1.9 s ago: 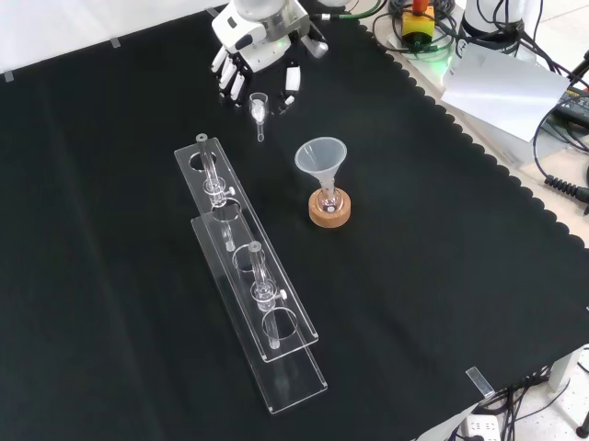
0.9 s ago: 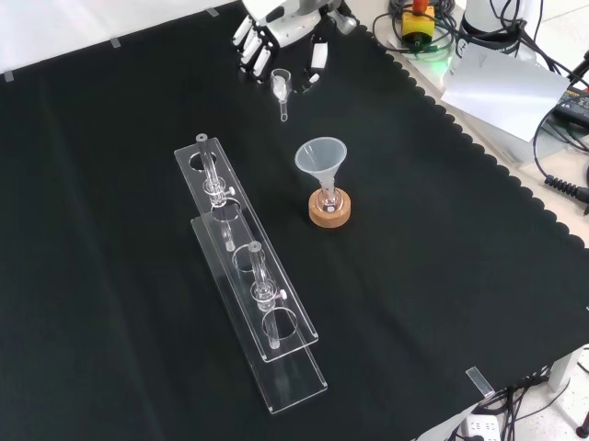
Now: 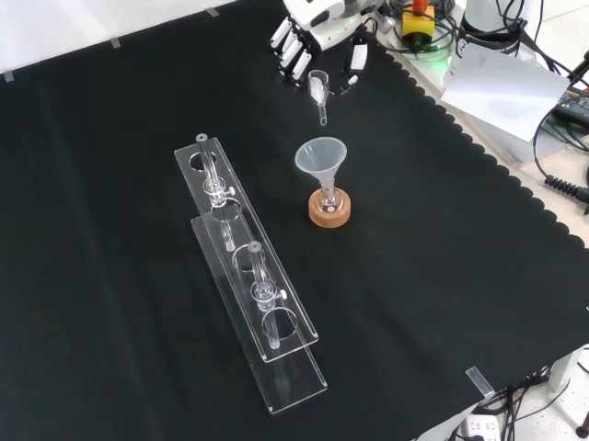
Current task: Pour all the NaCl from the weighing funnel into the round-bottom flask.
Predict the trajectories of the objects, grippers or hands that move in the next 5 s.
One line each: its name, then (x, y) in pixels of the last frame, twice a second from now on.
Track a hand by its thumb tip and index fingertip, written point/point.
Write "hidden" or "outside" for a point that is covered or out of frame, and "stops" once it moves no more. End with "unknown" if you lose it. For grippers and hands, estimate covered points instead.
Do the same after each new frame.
glass weighing funnel: (319, 92) (321, 98) (312, 105) (309, 109) stops
five-fingered robot hand: (342, 92)/(298, 85) (344, 97)/(301, 93) (335, 103)/(292, 100) (332, 106)/(290, 105) (331, 109)/(288, 109) stops

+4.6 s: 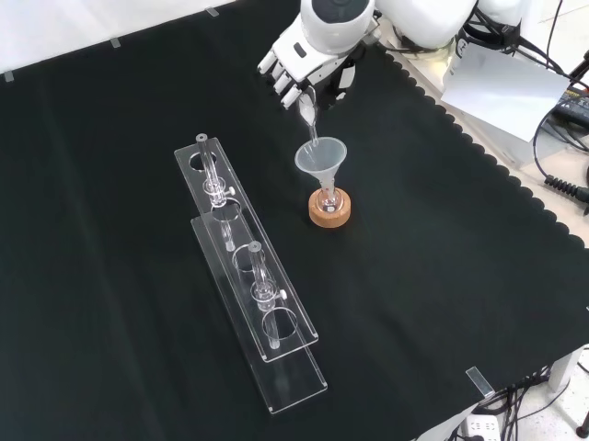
glass weighing funnel: (308, 110) (310, 113) (312, 115) (312, 116) (313, 116) (317, 119) (319, 122) (313, 115) (315, 115) (314, 111) (313, 108)
five-fingered robot hand: (330, 106)/(288, 108) (332, 107)/(290, 111) (334, 109)/(292, 114) (334, 109)/(293, 114) (335, 108)/(293, 114) (338, 110)/(297, 118) (340, 111)/(300, 121) (335, 104)/(294, 113) (336, 104)/(294, 114) (335, 100)/(294, 110) (334, 96)/(293, 107)

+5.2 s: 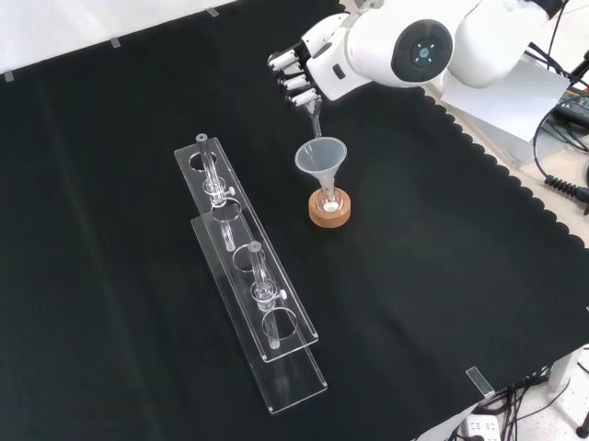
five-fingered robot hand: (333, 95)/(293, 106) (333, 96)/(294, 107) (333, 96)/(294, 110) (333, 98)/(295, 114) (334, 98)/(297, 116) (333, 98)/(296, 115) (333, 99)/(297, 118) (333, 97)/(295, 115) (332, 97)/(293, 111) (329, 97)/(288, 107) (326, 96)/(284, 105)

